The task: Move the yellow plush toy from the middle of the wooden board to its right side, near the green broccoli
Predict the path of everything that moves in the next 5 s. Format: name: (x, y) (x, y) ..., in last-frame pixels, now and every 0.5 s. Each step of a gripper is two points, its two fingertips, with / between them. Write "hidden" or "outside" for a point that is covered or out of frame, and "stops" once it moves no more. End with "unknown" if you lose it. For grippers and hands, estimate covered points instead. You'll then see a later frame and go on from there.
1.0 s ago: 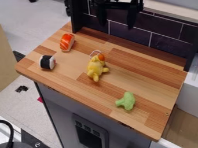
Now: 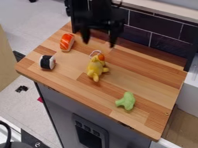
yellow plush duck toy: (97, 67) (97, 67) (97, 67) (95, 67) (96, 61) (104, 49) (111, 37) (137, 38) (154, 52) (155, 68) (153, 72)
black robot gripper: (86, 43)/(112, 47) (78, 54)/(103, 58) (84, 66)/(107, 69) (86, 69)/(107, 72) (90, 63)/(106, 66) (96, 51)/(113, 54) (103, 39)/(120, 42) (128, 41)/(145, 43) (145, 54)/(160, 56) (146, 68)/(162, 70) (142, 73)/(162, 75)

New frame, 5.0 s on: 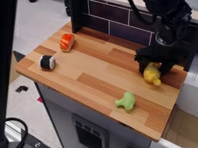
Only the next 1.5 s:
black robot gripper: (142, 73)/(162, 75) (139, 72)/(165, 74) (123, 53)/(150, 53) (104, 35)/(131, 36)

